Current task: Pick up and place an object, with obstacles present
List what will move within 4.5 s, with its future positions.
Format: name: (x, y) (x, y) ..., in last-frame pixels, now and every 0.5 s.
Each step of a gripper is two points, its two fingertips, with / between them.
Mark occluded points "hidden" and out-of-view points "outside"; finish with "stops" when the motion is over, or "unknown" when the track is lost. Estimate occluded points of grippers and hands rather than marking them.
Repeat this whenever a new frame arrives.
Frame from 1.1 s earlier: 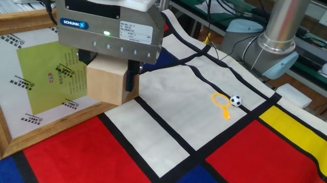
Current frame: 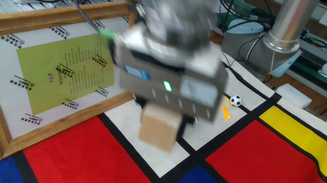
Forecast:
wooden cube: (160, 127) (156, 139) (148, 143) (139, 147) (137, 151) stops
robot gripper: (145, 127)/(178, 141) (141, 136)/(172, 150) (134, 139)/(163, 152) (126, 141)/(156, 154) (116, 131)/(160, 147) (103, 112)/(170, 134) (91, 89)/(154, 112) (76, 61)/(134, 85) (63, 40)/(116, 65) (59, 43)/(109, 71)

